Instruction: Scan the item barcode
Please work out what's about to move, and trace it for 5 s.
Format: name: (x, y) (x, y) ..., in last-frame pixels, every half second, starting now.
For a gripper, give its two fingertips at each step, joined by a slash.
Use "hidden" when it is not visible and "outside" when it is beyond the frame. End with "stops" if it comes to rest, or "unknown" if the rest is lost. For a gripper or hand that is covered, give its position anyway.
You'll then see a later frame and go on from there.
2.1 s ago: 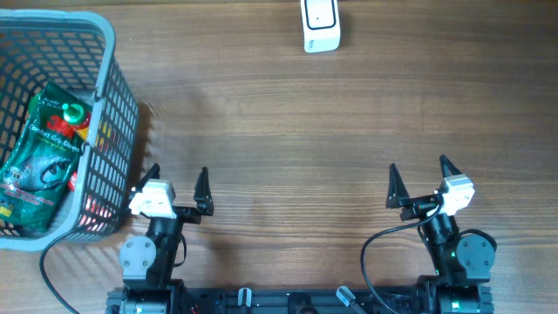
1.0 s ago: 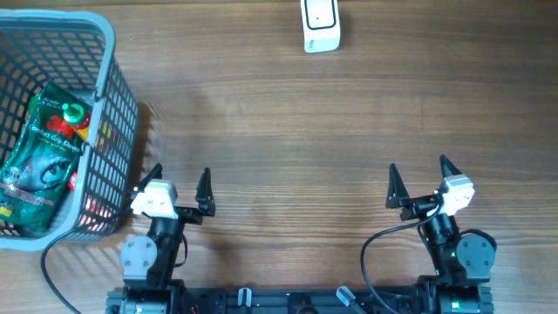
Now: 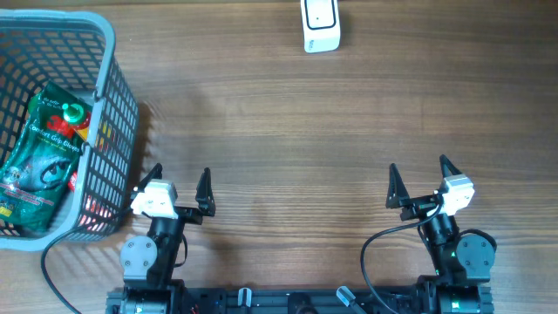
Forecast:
red sauce bottle with green cap: (88, 126) (88, 126) (88, 126) (88, 126) hidden hidden (88, 126) (88, 126) (88, 126) (82, 115) (75, 101)
robot's left gripper: (162, 165)/(207, 169) (167, 163)/(211, 170) (154, 148)/(202, 156) (143, 84)/(195, 88) (120, 77)/(174, 69) (74, 68)/(129, 47) (13, 91)/(39, 45) (56, 129)/(70, 85) (81, 135)/(91, 95) (84, 122)/(88, 104) (61, 110)/(64, 90)

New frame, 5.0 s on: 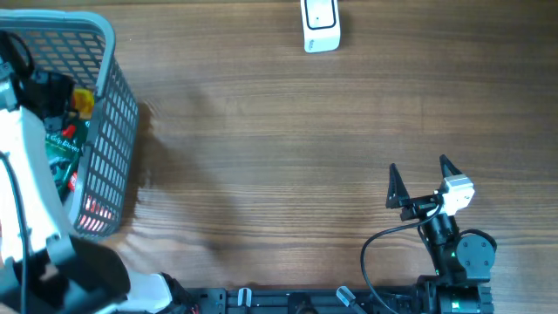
red sauce bottle with green cap: (75, 101) (37, 83) (128, 99) (220, 115) (262, 126) (271, 133) (279, 139) stops
robot's left gripper: (61, 110)/(64, 90) (18, 103)/(21, 79) (83, 105)/(90, 84) (200, 113)/(217, 100) (261, 124)/(281, 117) (263, 130)/(282, 124) (265, 134)/(292, 126) (258, 131)/(299, 120) (231, 82)/(282, 67) (66, 72)/(109, 27) outside

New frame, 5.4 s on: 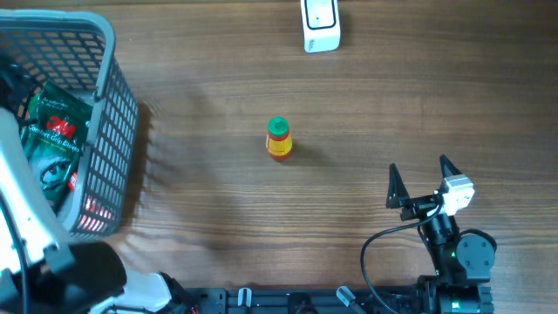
green 3M gloves pack: (42, 157) (47, 157) (51, 156) (55, 154) (47, 133) (35, 84) (102, 62) (236, 76) (336, 83) (363, 114) (345, 158)
robot's left gripper: outside/(11, 85) (14, 125)/(66, 114) (6, 138)/(55, 126) (55, 143)/(55, 143) (35, 118)/(35, 118) (17, 74)/(18, 74) (61, 63)/(61, 63) (200, 76)/(201, 76) (332, 56)/(332, 56) (358, 112)/(358, 112) (331, 136)/(354, 134)

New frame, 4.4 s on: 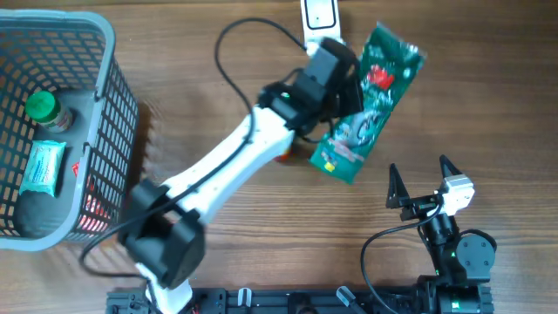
green 3M gloves pack: (367, 104) (346, 157) (342, 161) stops
red stick sachet: (89, 187) (89, 187) (89, 187) hidden (89, 187) (89, 187) hidden (58, 163) (48, 119) (115, 115) (234, 145)
robot's left gripper: (358, 97)/(358, 96) (334, 136)/(353, 134) (336, 106)/(376, 108) (180, 41)/(232, 30) outside/(12, 87) (32, 178)/(57, 142) (81, 204)/(102, 176) (86, 187)/(87, 186) (27, 120)/(27, 120) (165, 93)/(166, 92) (242, 137)/(242, 137)

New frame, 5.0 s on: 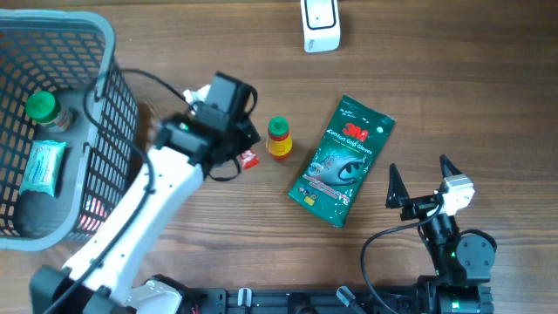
red stick sachet: (234, 145) (252, 160) (260, 167) stops
small red and white packet: (95, 215) (95, 215) (95, 215) (95, 215) (95, 215) hidden hidden (85, 206) (61, 188) (55, 153) hidden
robot's left gripper: (242, 137)/(242, 137) (254, 173)/(272, 159) (217, 146)/(257, 122) (14, 93)/(48, 40) (8, 144)/(21, 92) (75, 188)/(71, 149) (96, 218)/(89, 184) (95, 217)/(94, 217) (49, 175)/(49, 174) (66, 133)/(66, 132) (204, 125)/(205, 124)

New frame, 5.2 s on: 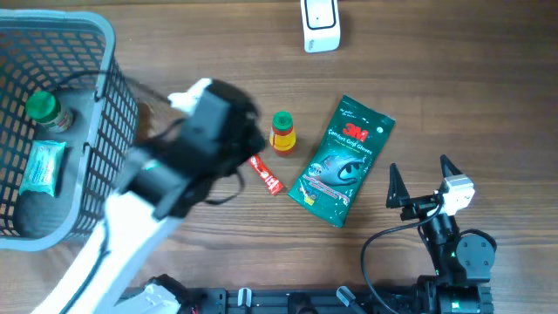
robot's left gripper: (251, 134)/(252, 133) (320, 156)/(321, 155) (310, 160)/(325, 158) (318, 106)/(345, 105) (99, 72)/(139, 36) outside (14, 132)/(34, 91) (26, 127)/(44, 89) (38, 128)/(54, 92) (42, 123)/(53, 100) outside/(11, 74)

